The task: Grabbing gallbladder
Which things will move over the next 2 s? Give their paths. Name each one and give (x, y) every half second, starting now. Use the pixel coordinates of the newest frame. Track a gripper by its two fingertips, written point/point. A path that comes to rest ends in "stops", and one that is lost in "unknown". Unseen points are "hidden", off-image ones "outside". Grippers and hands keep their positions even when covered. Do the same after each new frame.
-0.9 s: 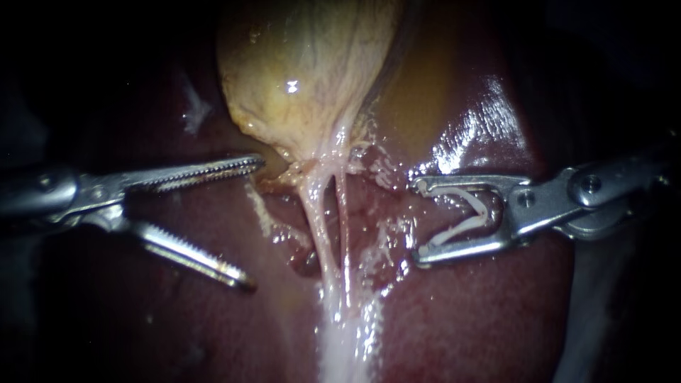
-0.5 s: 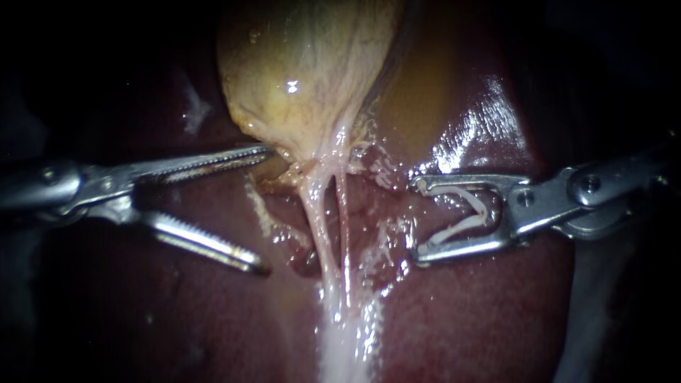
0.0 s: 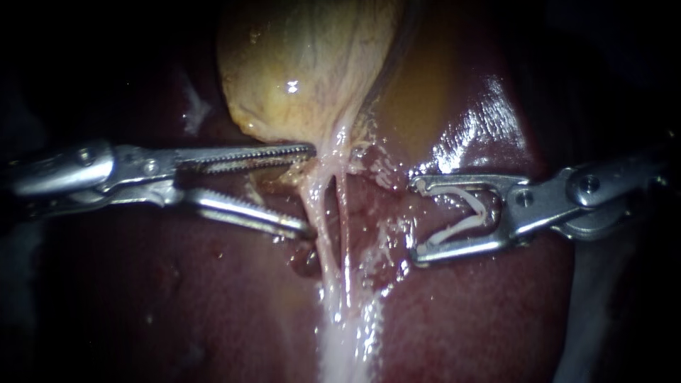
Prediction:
yellow-green gallbladder: (305, 72) (305, 72) (305, 72) (300, 69) (299, 59)
left gripper: (314, 150)/(313, 233) (316, 158)/(316, 195) (316, 164)/(317, 173) (293, 155)/(294, 165) (285, 127)/(286, 137)

